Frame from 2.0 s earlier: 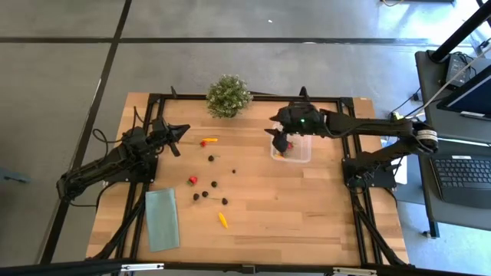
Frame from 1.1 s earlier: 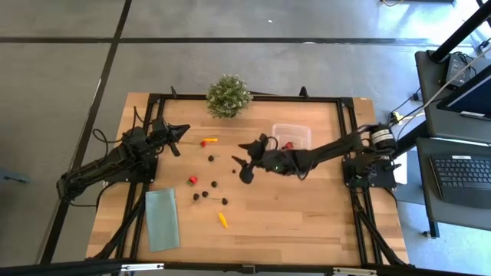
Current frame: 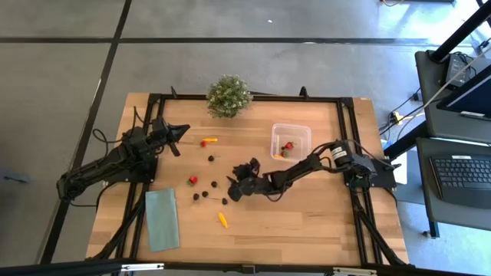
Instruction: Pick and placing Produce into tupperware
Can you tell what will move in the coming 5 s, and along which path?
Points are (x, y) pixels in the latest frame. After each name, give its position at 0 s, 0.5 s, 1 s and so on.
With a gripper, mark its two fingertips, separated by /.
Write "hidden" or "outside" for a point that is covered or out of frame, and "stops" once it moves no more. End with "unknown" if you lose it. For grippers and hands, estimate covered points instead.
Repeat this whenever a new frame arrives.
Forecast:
robot's right gripper: (227, 177)/(233, 168) (230, 177)/(235, 169) (232, 174)/(235, 171) (232, 174)/(233, 172) (243, 138)/(245, 137) (286, 141)/(289, 141) (291, 144)/(293, 143) (288, 144)/(292, 142) (277, 143)/(282, 140) (247, 148)/(251, 138) (240, 165)/(242, 151)

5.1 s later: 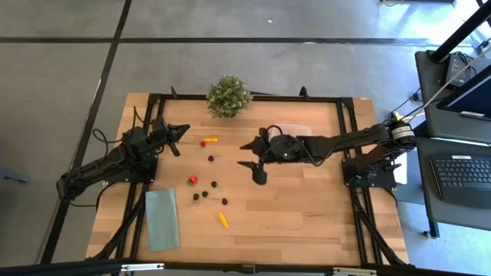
robot's right gripper: (238, 163)/(240, 149) (226, 177)/(225, 165) (226, 208)/(223, 199) (227, 209)/(225, 200) (225, 207)/(223, 198) (223, 208)/(221, 198) (223, 209)/(221, 199) (223, 209)/(222, 199) (223, 207)/(222, 202) (232, 183)/(232, 179) (271, 149)/(273, 145)

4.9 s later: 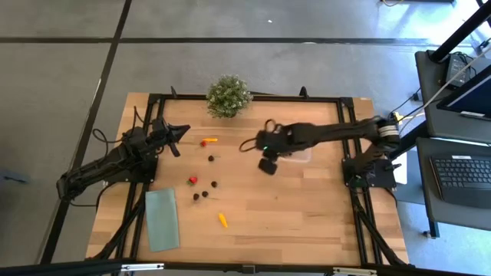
robot's right gripper: (264, 153)/(266, 149) (282, 145)/(285, 143) (281, 148)/(286, 145) (273, 148)/(281, 139) (247, 166)/(251, 150) (223, 198)/(231, 183) (217, 222)/(225, 209) (221, 224)/(230, 212) (221, 224)/(230, 212) (226, 218)/(231, 212) (226, 216)/(226, 216)

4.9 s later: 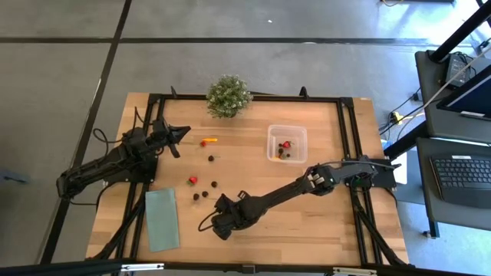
robot's right gripper: (228, 215)/(228, 215) (223, 201)/(224, 201) (260, 148)/(260, 148) (288, 135)/(288, 135) (286, 145)/(286, 145) (286, 145)/(287, 144) (280, 145)/(286, 139) (254, 152)/(257, 141) (224, 177)/(229, 165) (210, 188)/(213, 177) (209, 191)/(212, 181)

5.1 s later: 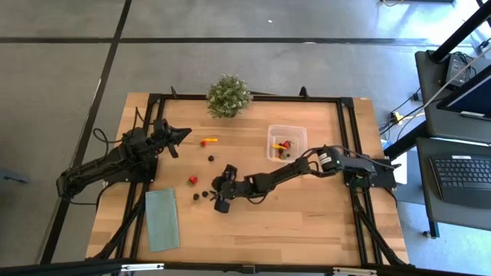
blackberry: (214, 184) (214, 184) (214, 184) hidden hidden hidden hidden hidden hidden (272, 150) (272, 150)
robot's left gripper: (191, 130)/(191, 130) (191, 130)/(191, 130) (191, 130)/(191, 130) (193, 134)/(193, 134) (193, 137)/(193, 137) (193, 134)/(193, 134) (193, 134)/(193, 134) (190, 130)/(191, 135) (191, 132)/(190, 138) (198, 141)/(198, 148) (204, 147)/(205, 153)
robot's right gripper: (210, 191)/(213, 181) (211, 190)/(214, 180) (212, 187)/(213, 182) (218, 171)/(220, 165) (258, 138)/(261, 133) (278, 140)/(281, 136) (280, 145)/(284, 140) (272, 139)/(276, 134) (259, 137)/(263, 129) (277, 150)/(279, 143) (288, 148)/(290, 142)

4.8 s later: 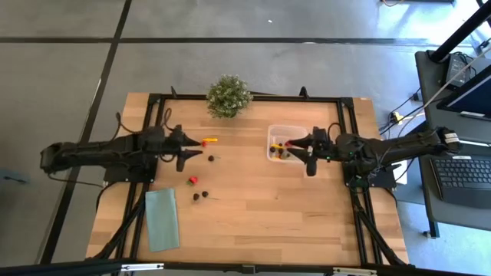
blackberry: (211, 159) (211, 159) (211, 159) (211, 159) (211, 159) (211, 159) (211, 159) (211, 159) (211, 159) (235, 153) (259, 148)
robot's left gripper: (202, 145)/(203, 151) (207, 151)/(208, 156) (210, 156)/(210, 160) (211, 155)/(213, 160) (211, 151)/(213, 160) (211, 151)/(213, 160) (210, 152)/(213, 161) (211, 154)/(214, 162) (212, 155)/(214, 160) (225, 151)/(226, 155) (261, 134)/(261, 139)

